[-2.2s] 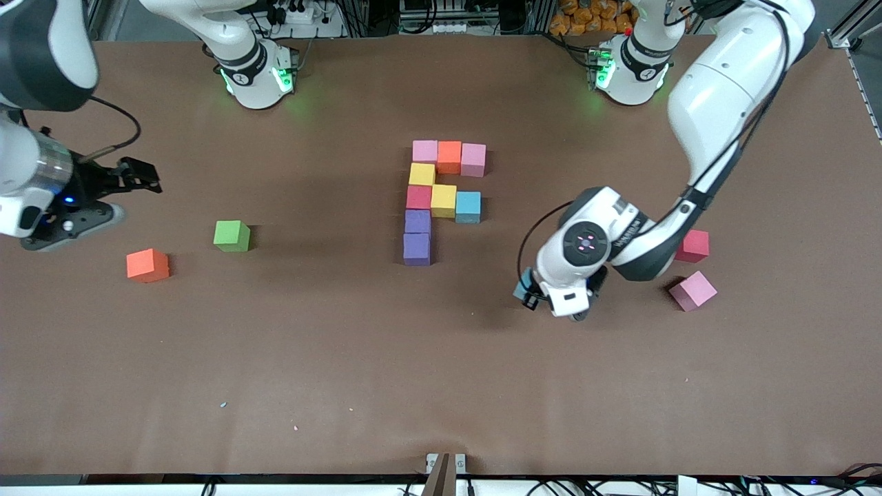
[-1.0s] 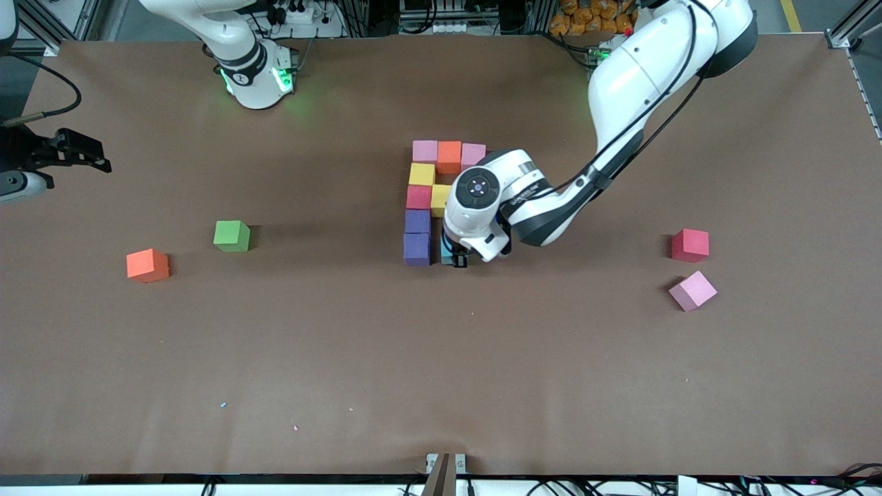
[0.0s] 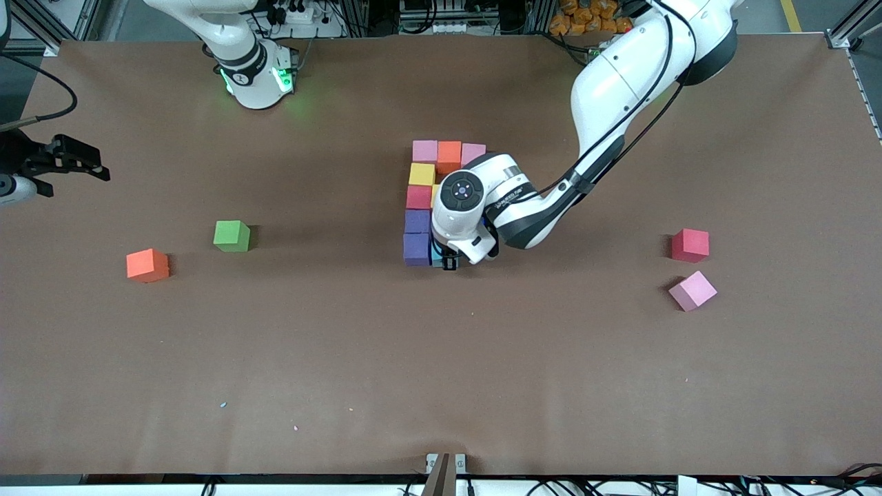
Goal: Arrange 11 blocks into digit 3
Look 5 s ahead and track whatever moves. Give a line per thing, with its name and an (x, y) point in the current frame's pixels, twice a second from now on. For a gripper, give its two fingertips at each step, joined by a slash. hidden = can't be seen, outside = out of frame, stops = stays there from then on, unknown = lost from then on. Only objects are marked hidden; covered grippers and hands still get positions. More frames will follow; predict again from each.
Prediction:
robot's left gripper: (446, 261)/(446, 242) (443, 262)/(443, 242) (442, 265)/(442, 237) (440, 268)/(442, 232) (499, 283)/(509, 244) (617, 305)/(631, 265) (702, 301)/(729, 269) (711, 303)/(738, 276) (699, 303)/(724, 278) (695, 302)/(720, 277) (690, 302)/(716, 279)
robot's right gripper: (55, 191)/(107, 177) (55, 193)/(107, 180) (59, 188)/(111, 180) (50, 192)/(101, 192) (46, 194)/(99, 195) (49, 193)/(101, 193) (51, 184)/(103, 185) (55, 182)/(108, 182) (55, 181)/(108, 181) (37, 182)/(89, 185) (28, 185)/(80, 189)

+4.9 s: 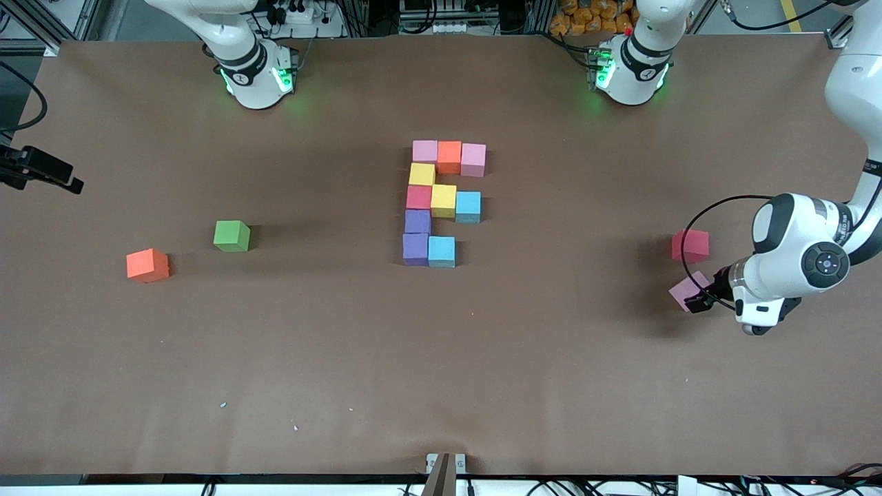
pink block: (693, 291) (691, 292) (646, 297) (575, 290) (539, 278) (499, 271) (482, 264) (472, 254) (467, 250) stops
robot's left gripper: (691, 302)/(718, 279) (686, 299)/(702, 284) (642, 312)/(654, 294) (573, 303)/(581, 282) (541, 291)/(544, 268) (499, 282)/(499, 259) (479, 277)/(477, 255) (471, 267)/(470, 246) (470, 263)/(469, 242) (464, 263)/(463, 241) (462, 268)/(462, 234)
robot's right gripper: (28, 185)/(80, 189) (29, 188)/(82, 191) (37, 189)/(90, 191) (44, 190)/(97, 191) (50, 190)/(103, 190) (48, 187)/(101, 188) (55, 187)/(108, 186) (59, 185)/(114, 184) (56, 183)/(110, 183) stops

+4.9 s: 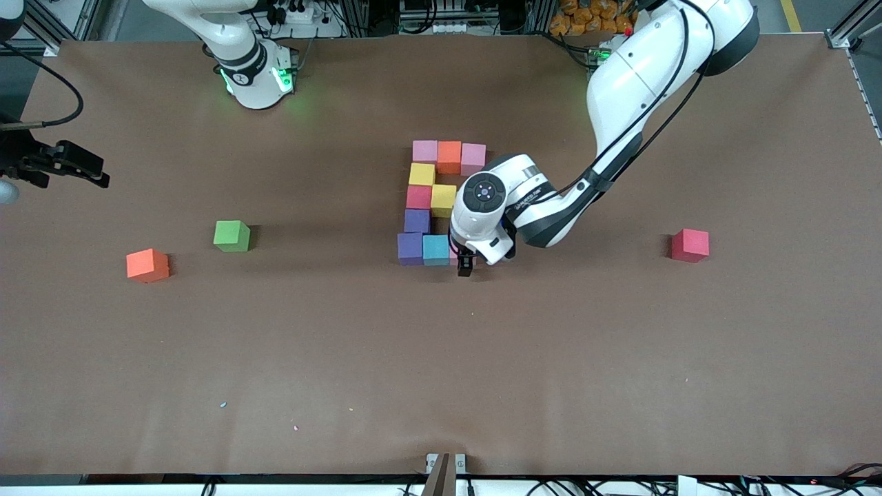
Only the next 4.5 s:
robot's left gripper: (462, 267)/(462, 233) (468, 261)/(469, 224) (546, 280)/(553, 239) (624, 287)/(646, 248) (669, 270)/(703, 235) (728, 235)/(772, 206) (770, 206)/(826, 189) (769, 197)/(828, 185) (756, 188)/(817, 181) (748, 185)/(807, 183)

